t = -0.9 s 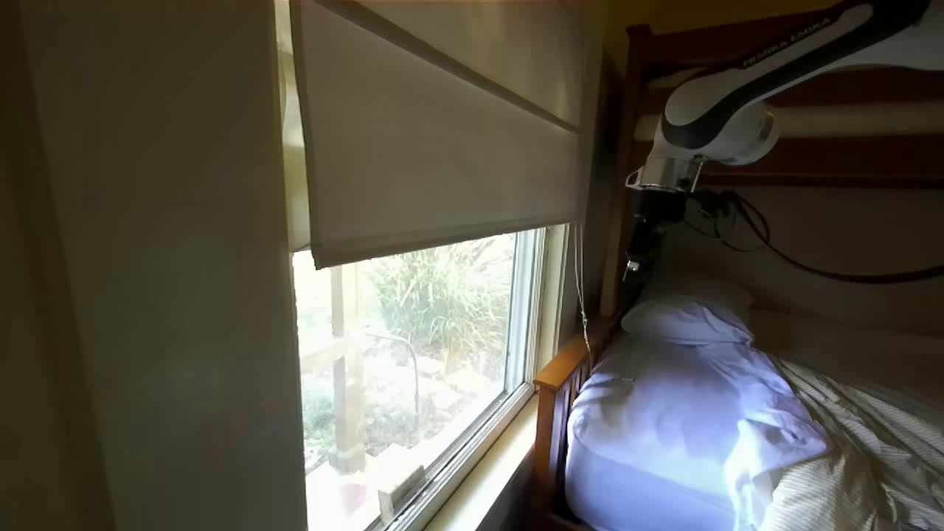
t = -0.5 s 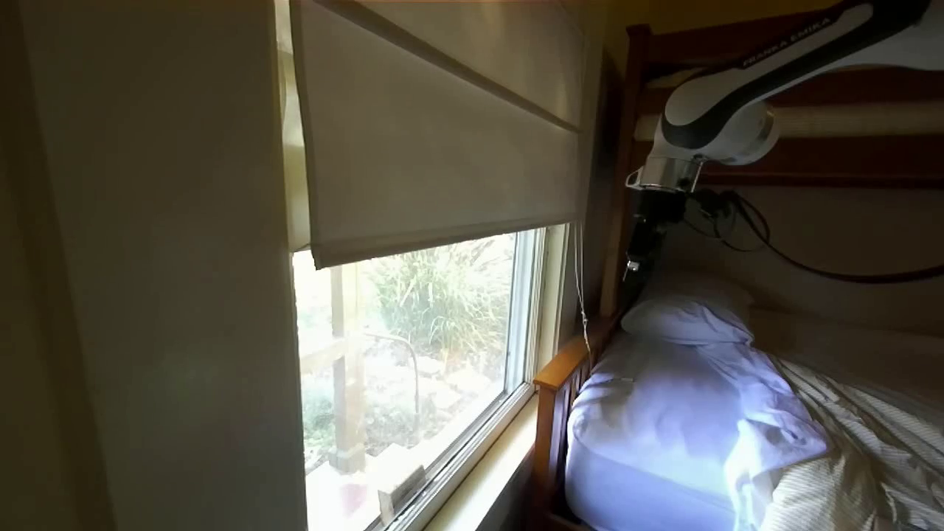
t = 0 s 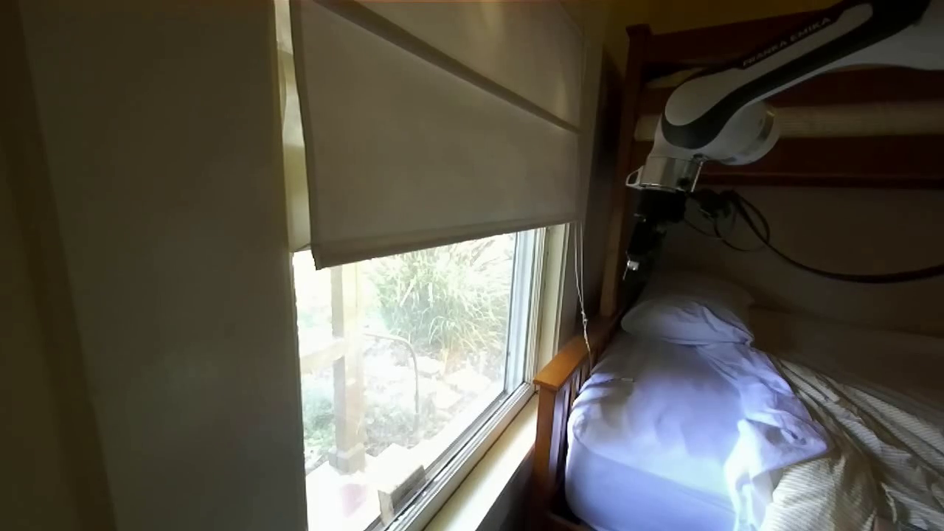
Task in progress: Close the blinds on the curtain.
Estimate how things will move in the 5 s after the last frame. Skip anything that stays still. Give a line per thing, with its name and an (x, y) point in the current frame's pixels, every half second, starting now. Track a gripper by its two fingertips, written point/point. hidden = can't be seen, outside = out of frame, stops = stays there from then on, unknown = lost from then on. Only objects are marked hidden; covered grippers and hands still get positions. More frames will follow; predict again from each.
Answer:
gripper: (642, 281)/(630, 284) (632, 245)/(616, 248) (622, 189)/(602, 191) (621, 183)/(600, 184) (628, 170)/(611, 175) (623, 169)/(604, 173) (604, 158)/(587, 159) (597, 161)/(581, 158) (583, 166)/(574, 164) stops

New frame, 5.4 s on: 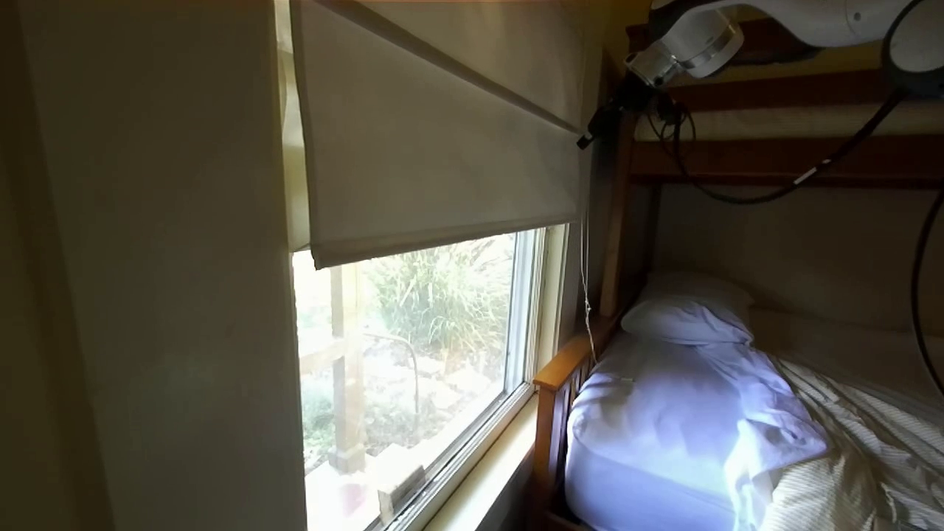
beige fabric roman blind: (438, 127) (438, 127) (438, 127) (437, 126) (432, 125) (429, 124) (431, 125) (432, 147) (432, 165) (429, 205) (429, 208)
white blind pull cord: (584, 245) (579, 243) (572, 243) (558, 248) (537, 251) (525, 248) (524, 233) (554, 205) (584, 181) (577, 143) (581, 138)
gripper: (580, 149)/(580, 149) (567, 129)/(567, 129) (567, 130)/(567, 130) (559, 130)/(559, 129) (536, 124)/(536, 124) (521, 129)/(521, 129) (523, 101)/(523, 101) (570, 32)/(570, 32) (587, 10)/(586, 10) (582, 11)/(572, 11) (565, 61)/(547, 58)

